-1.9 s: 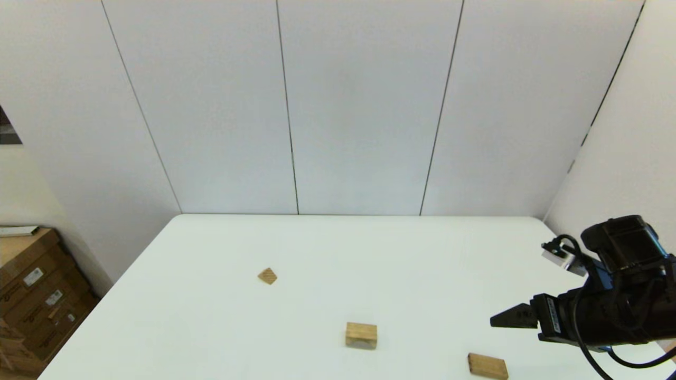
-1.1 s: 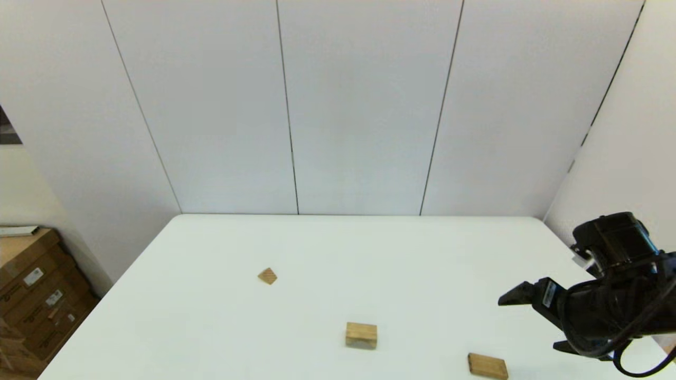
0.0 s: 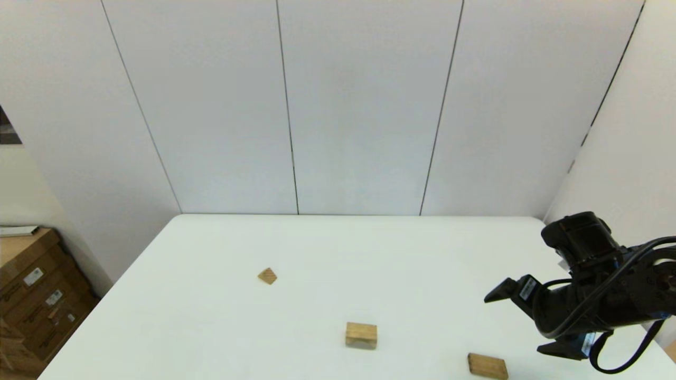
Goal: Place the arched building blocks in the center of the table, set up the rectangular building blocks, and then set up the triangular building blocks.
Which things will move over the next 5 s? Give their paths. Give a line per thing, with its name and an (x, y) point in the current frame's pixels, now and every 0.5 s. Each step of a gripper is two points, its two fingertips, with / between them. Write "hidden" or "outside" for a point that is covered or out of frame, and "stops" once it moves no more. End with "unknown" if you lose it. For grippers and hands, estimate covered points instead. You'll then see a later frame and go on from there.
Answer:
robot's right gripper: (489, 301)/(538, 346) (482, 314)/(534, 359) (481, 336)/outside (479, 334)/outside (468, 312)/(505, 370) (481, 321)/(515, 377) (481, 334)/outside (480, 334)/outside (478, 332)/outside (477, 335)/outside (481, 343)/(498, 378)

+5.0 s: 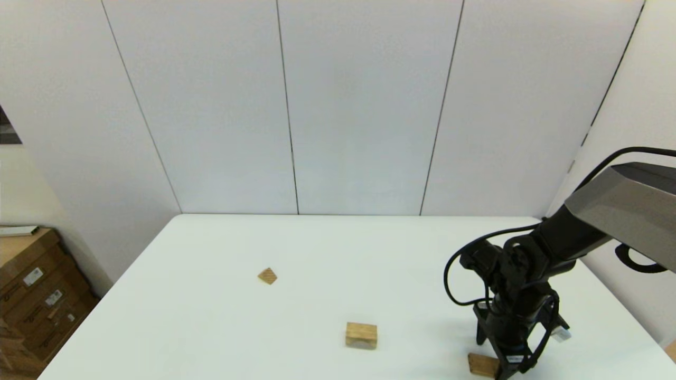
rectangular wooden block: (488, 366) (484, 350) (479, 334) (469, 327) (455, 327) (441, 327) (427, 327) (412, 328) (398, 328) (425, 318) (408, 305)
robot's right gripper: (481, 343)/(498, 378) (487, 354)/(493, 365) (489, 337)/(494, 349) (471, 313)/(478, 325) (463, 312)/(474, 323) (443, 314)/(453, 326) (426, 311)/(437, 321) (398, 308)/(409, 317) (389, 313)/(401, 317) (416, 313)/(425, 306) (401, 305)/(405, 294)

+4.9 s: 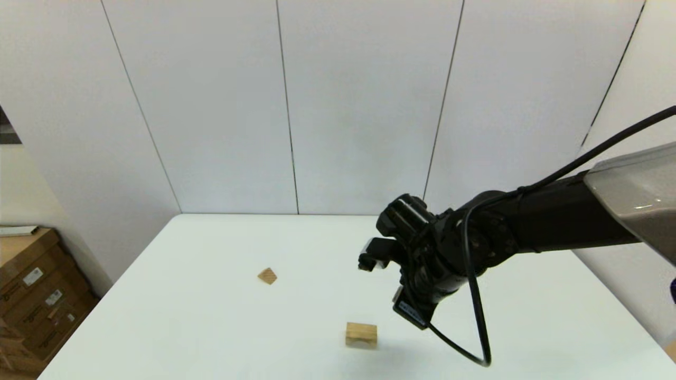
rectangular wooden block: (416, 305) (386, 305) (375, 317) (365, 330) (363, 341) (367, 340) (366, 331) (363, 325) stops
robot's right gripper: (408, 306)/(413, 296) (382, 309)/(384, 297) (367, 324)/(367, 310) (354, 340)/(352, 326) (367, 350)/(363, 336) (372, 346)/(368, 333) (368, 334)/(363, 322) (361, 327)/(357, 315) stops

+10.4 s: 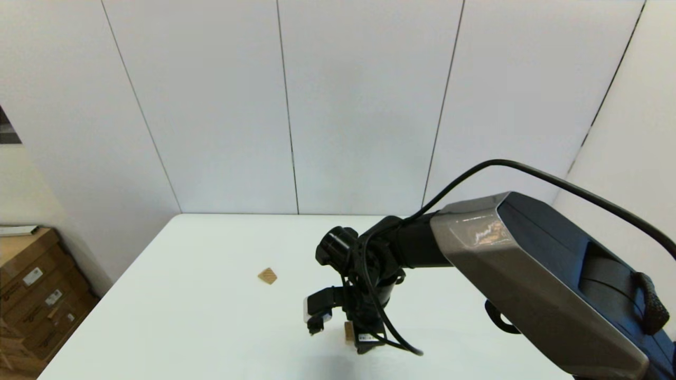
robot's right gripper: (361, 347)/(356, 311) (358, 347)/(354, 302) (357, 346)/(355, 295) (364, 337)/(366, 281) (426, 307)/(448, 252) (574, 341)/(610, 281) outside outside outside outside outside

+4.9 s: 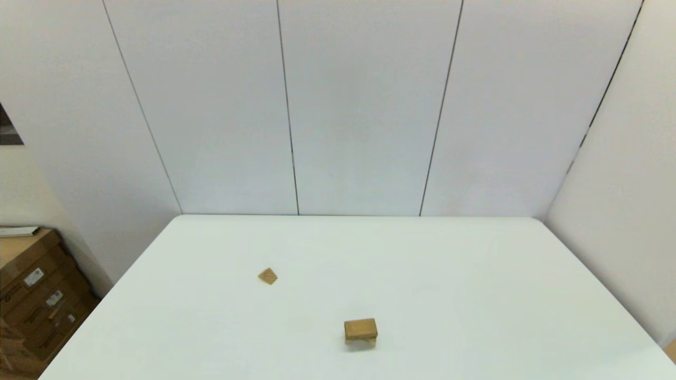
robot's left gripper: outside outside outside outside outside outside outside/(76, 344) (97, 291)/(161, 265) (181, 296)/(228, 265) (201, 300)/(244, 272) (215, 294)/(255, 267)

